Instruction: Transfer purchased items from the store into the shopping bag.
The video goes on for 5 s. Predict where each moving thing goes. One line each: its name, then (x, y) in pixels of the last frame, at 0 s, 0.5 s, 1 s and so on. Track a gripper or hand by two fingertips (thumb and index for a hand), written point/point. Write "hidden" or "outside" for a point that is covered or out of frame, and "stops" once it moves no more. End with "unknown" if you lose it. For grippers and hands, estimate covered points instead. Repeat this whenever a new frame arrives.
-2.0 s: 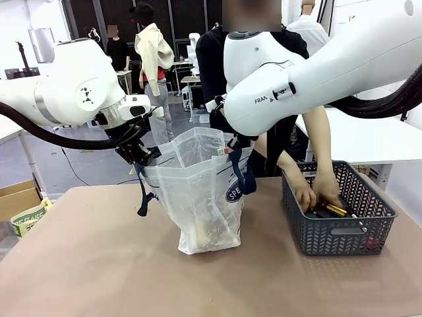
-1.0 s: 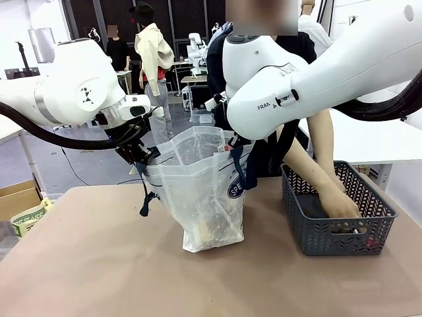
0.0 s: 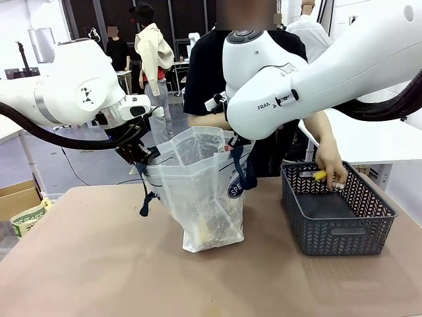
yellow utility knife: (323, 174) hidden (203, 94) (196, 100) (184, 120) (182, 178) (187, 219) (191, 232) stops
white marker pen: (335, 185) hidden (194, 111) (189, 119) (182, 142) (195, 199) (204, 231) stops
red and gray hand tool: hidden (192, 96) (199, 201) (202, 242) stops
hand on the left: (243, 129)/(249, 135) (193, 87)/(191, 98) (194, 106)/(187, 127) (191, 82)/(192, 102) (195, 80)/(196, 88) (197, 89)/(196, 96) (200, 109)/(197, 118) (204, 140)/(200, 152) (198, 153)/(194, 165) (199, 155)/(195, 166) (211, 147)/(212, 159)
hand on the right: (320, 172)/(330, 189) (266, 122)/(266, 135) (223, 105)/(213, 114) (199, 102)/(185, 112) (186, 116)/(177, 132) (176, 137)/(182, 155) (207, 149)/(217, 166) (265, 156)/(267, 169) (283, 168)/(283, 179) (289, 169)/(289, 181) (310, 161)/(309, 175)

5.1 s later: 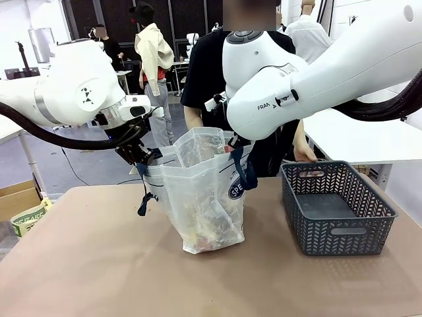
dark gray plastic basket: (338, 209) (332, 190) (340, 141) (360, 124) (371, 119) (375, 121) (379, 123) stops
hand on the left: (214, 145)/(216, 157) (258, 145)/(260, 160) (294, 131)/(298, 149) (335, 122)/(342, 133) (355, 116)/(363, 126) (362, 114)/(369, 125) (354, 123)/(358, 134) (297, 165)/(293, 174) (292, 174)/(287, 185) (290, 175)/(285, 185) (287, 175)/(282, 185)
hand on the right: (315, 159)/(314, 174) (314, 145)/(316, 157) (305, 118)/(307, 126) (325, 112)/(331, 119) (335, 108)/(342, 115) (340, 107)/(345, 113) (343, 105)/(347, 112) outside outside outside outside
robot's left gripper: (147, 176)/(146, 176) (152, 171)/(151, 171) (161, 164)/(161, 164) (167, 163)/(167, 163) (169, 162)/(168, 162) (167, 165)/(167, 165) (175, 159)/(175, 159) (182, 160)/(182, 160) (186, 158)/(186, 158) stops
robot's right gripper: (247, 150)/(247, 150) (251, 153)/(251, 153) (240, 150)/(240, 151) (237, 150)/(236, 150) (240, 153)/(239, 153) (239, 153)/(238, 153) (238, 155)/(238, 155) (228, 154)/(228, 155) (221, 153)/(220, 153) (216, 152)/(215, 152) (216, 152)/(215, 152)

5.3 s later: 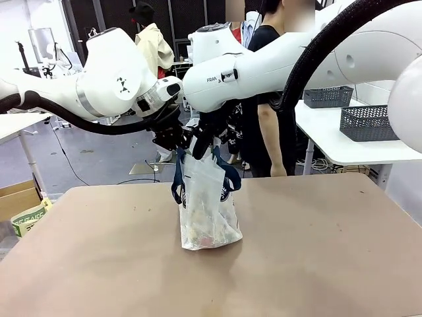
dark gray plastic basket: (328, 96) (328, 96) (335, 99) (343, 104) (352, 109) stops
hand on the left: (286, 175)/(281, 186) (291, 173)/(286, 184) (292, 173)/(287, 184) (291, 173)/(286, 185) (290, 174)/(286, 185) (290, 174)/(285, 185) (289, 175)/(284, 186) (286, 175)/(281, 186) (274, 176)/(269, 187) (243, 164)/(243, 173) (244, 162)/(244, 168)
hand on the right: outside (318, 90)/(320, 96) (325, 93)/(326, 100) (332, 97)/(334, 104) (340, 101)/(341, 108) outside outside outside outside outside (246, 153)/(244, 162)
robot's left gripper: (188, 157)/(188, 157) (189, 158)/(189, 158) (190, 156)/(189, 156) (193, 157)/(188, 158) (208, 159)/(190, 164) (217, 152)/(191, 164) (219, 150)/(193, 162) (222, 143)/(196, 156) (225, 157)/(200, 170) (224, 162)/(199, 173) (219, 168)/(204, 173)

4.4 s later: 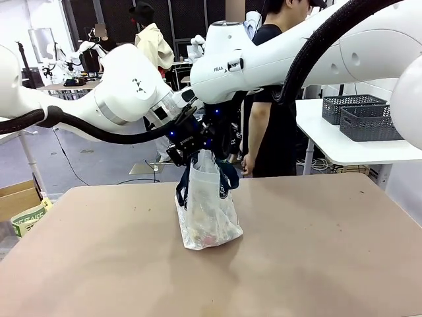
translucent shopping bag with navy handles: (207, 195) (207, 195) (208, 196) (209, 195) (209, 194) (211, 192) (214, 190) stops
hand on the left: (243, 164)/(243, 174) (245, 163)/(244, 169) (244, 156)/(244, 166) (243, 153)/(244, 164) (242, 155)/(244, 164) (241, 156)/(243, 164) (242, 155)/(243, 163) (241, 157)/(243, 164) (241, 158)/(243, 164) (243, 162)/(246, 169) (245, 164)/(247, 170)
hand on the right: outside (246, 155)/(245, 164) (244, 149)/(241, 157) (243, 146)/(240, 155) (242, 146)/(238, 155) (241, 148)/(238, 157) (241, 147)/(238, 157) (242, 148)/(238, 157) (243, 149)/(239, 158) (245, 151)/(240, 160) (247, 155)/(241, 162)
robot's left gripper: (225, 161)/(199, 172) (220, 167)/(203, 173) (213, 170)/(208, 171) (207, 169)/(207, 170) stops
robot's right gripper: (215, 149)/(215, 149) (215, 149)/(215, 149) (215, 149)/(215, 149) (215, 148)/(215, 148) (219, 145)/(210, 143) (241, 133)/(219, 128) (265, 119)/(237, 116) (288, 104)/(259, 102) (288, 127)/(263, 133) (290, 118)/(264, 122) (286, 123)/(263, 126)

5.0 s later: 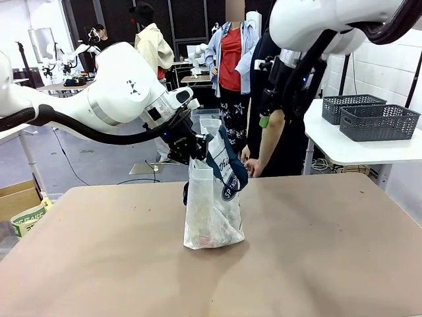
translucent shopping bag with navy handles: (214, 190) (214, 190) (211, 187) (187, 171) (161, 157) (124, 156) (94, 159) (87, 166) (83, 172) (73, 183) (69, 188)
yellow utility knife: (196, 231) (196, 231) (194, 228) (173, 208) (149, 192) (108, 193) (78, 199) (74, 206) (70, 211) (60, 223) (57, 228)
red and gray hand tool: (206, 239) (206, 239) (204, 236) (184, 215) (159, 200) (118, 201) (87, 208) (81, 214) (76, 221) (65, 232) (62, 237)
hand on the left: (245, 164)/(247, 170) (246, 166)/(250, 171) (247, 166)/(251, 172) (247, 166)/(251, 172) (247, 167)/(251, 172) (246, 168)/(251, 172) (246, 168)/(251, 173) (247, 168)/(252, 173) (249, 169)/(254, 174) stops
hand on the right: (247, 155)/(241, 162) (249, 155)/(244, 164) (252, 157)/(246, 164) stops
robot's left gripper: (207, 170)/(206, 170) (207, 170)/(206, 170) (200, 165)/(200, 165) (179, 142)/(179, 142) (155, 128)/(155, 128) (116, 125)/(115, 125) (81, 135)/(81, 135) (73, 143)/(73, 142) (73, 151)/(72, 150) (57, 159)/(57, 159) (48, 168)/(48, 168)
robot's right gripper: (286, 123)/(263, 126) (291, 137)/(275, 139) stops

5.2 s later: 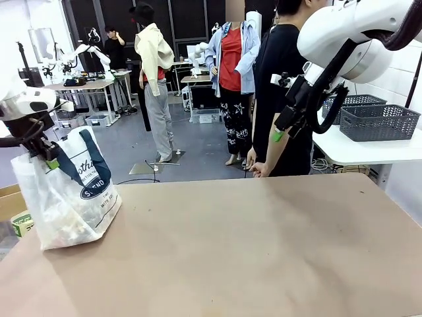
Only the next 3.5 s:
robot's left gripper: (52, 168)/(50, 167) (65, 158)/(53, 153) (74, 148)/(56, 138) (79, 140)/(61, 131) (116, 149)/(106, 141) (133, 150)/(130, 143) (136, 146)/(135, 139) (136, 149)/(135, 141)

